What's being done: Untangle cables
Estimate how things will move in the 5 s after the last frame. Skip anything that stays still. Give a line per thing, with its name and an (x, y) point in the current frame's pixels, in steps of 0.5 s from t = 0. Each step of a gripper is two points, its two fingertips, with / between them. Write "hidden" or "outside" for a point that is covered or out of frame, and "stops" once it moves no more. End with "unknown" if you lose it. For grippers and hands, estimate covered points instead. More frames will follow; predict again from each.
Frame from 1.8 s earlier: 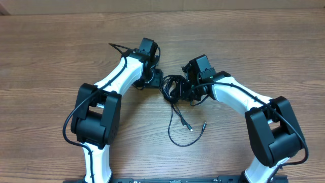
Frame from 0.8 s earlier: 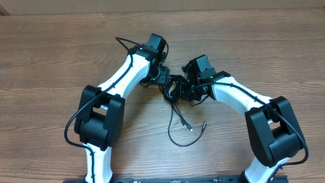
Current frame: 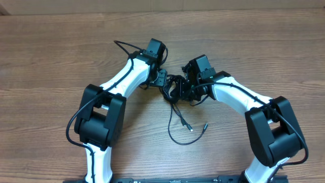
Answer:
tangled black cable bundle: (177, 101) (178, 101) (178, 101) (166, 91) (160, 88) stops
robot's left gripper: (148, 81)/(161, 82) (146, 82)/(162, 84) (140, 87)/(156, 89) (101, 92)/(117, 90) (87, 101)/(101, 92) (90, 87)/(105, 79) (129, 81)/(135, 79) (164, 88)/(168, 88) (168, 88)/(170, 88) (169, 89)/(171, 89) (169, 91)/(173, 91)

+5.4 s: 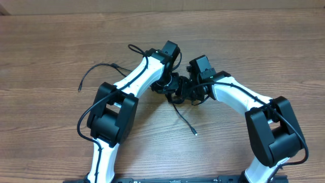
robot's left gripper: (168, 92)/(172, 91) (168, 93)/(170, 93) (168, 90)/(168, 90) (154, 81)/(154, 81) (135, 82)/(137, 82) (119, 83)/(127, 82) (141, 89)/(150, 86) (158, 99)/(165, 97) (154, 100)/(163, 96) (148, 103)/(159, 99) (112, 99)/(125, 94)

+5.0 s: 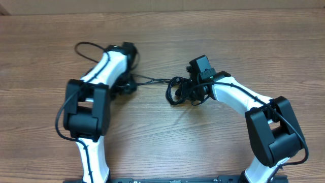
tangled black cable bundle: (154, 84) (153, 85) (153, 88) (154, 89) (154, 89) (152, 88) (150, 88) (147, 87) stops
robot's left gripper: (114, 99)/(127, 95) (102, 101)/(120, 94) (106, 87)/(126, 75) (111, 78)/(130, 67) (111, 75)/(130, 64) stops
robot's right gripper: (179, 94)/(180, 95) (179, 94)/(180, 95) (170, 94)/(188, 100) (179, 86)/(197, 96) (187, 94)/(188, 95) (182, 96)/(184, 97) (181, 96)/(184, 97) (170, 99)/(173, 100) (159, 104)/(162, 104) (161, 90)/(162, 90) (159, 83)/(159, 83)

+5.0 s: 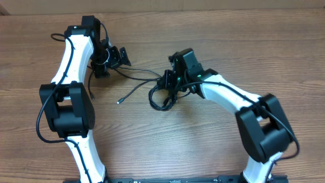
tangled black cable bundle: (146, 87) (146, 88) (143, 93) (140, 99) (141, 102) (156, 94) (172, 87) (184, 85) (190, 89) (196, 93) (188, 94)
robot's right gripper: (160, 84)/(160, 84) (157, 110)/(157, 110) (147, 128)/(147, 128) (135, 103)/(135, 103) (140, 94)/(140, 94) (170, 74)/(170, 74) (193, 83)/(193, 83) (182, 98)/(182, 98) (192, 85)/(192, 85) (210, 99)/(211, 99) (188, 95)/(189, 95)

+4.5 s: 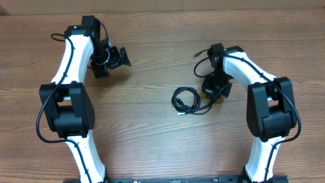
tangled black cable bundle: (196, 93) (188, 94) (180, 97) (175, 98) (171, 96) (169, 94) (168, 90) (168, 89) (167, 90) (164, 90) (153, 93)
robot's left gripper: (111, 75)/(130, 64) (111, 75)/(130, 64) (111, 75)/(130, 64) (111, 81)/(130, 70) (114, 104)/(135, 94) (125, 99)/(126, 99) (130, 101)/(135, 99) (123, 95)/(130, 91) (138, 97)/(143, 94) (131, 99)/(133, 98) (119, 102)/(125, 99)
robot's right gripper: (210, 99)/(211, 99) (188, 95)/(189, 95) (169, 100)/(171, 100) (170, 101)/(176, 102) (167, 110)/(174, 110) (165, 101)/(165, 101) (165, 96)/(165, 96) (165, 96)/(165, 96) (165, 96)/(165, 96) (163, 96)/(163, 96) (162, 97)/(162, 97)

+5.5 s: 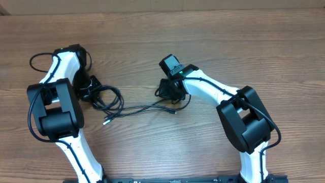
tangled black cable bundle: (127, 102) (155, 98) (163, 96) (163, 95) (159, 93) (168, 89) (183, 86) (178, 90) (176, 91) (174, 92) (171, 94)
robot's left gripper: (93, 103)/(97, 101) (128, 94)/(128, 94) (135, 93)/(136, 93) (138, 93)/(138, 92) (130, 90)/(131, 89) (120, 90)/(124, 87) (119, 89)/(127, 83) (144, 93)/(154, 90) (149, 93)/(154, 92) (140, 91)/(146, 89) (131, 92)/(141, 89)
robot's right gripper: (166, 96)/(166, 96) (157, 96)/(161, 96) (159, 97)/(163, 97) (160, 97)/(163, 97) (168, 96)/(174, 97) (189, 87)/(195, 87) (195, 80)/(204, 80) (185, 87)/(196, 86) (174, 86)/(185, 83) (173, 90)/(186, 85) (168, 91)/(180, 86)

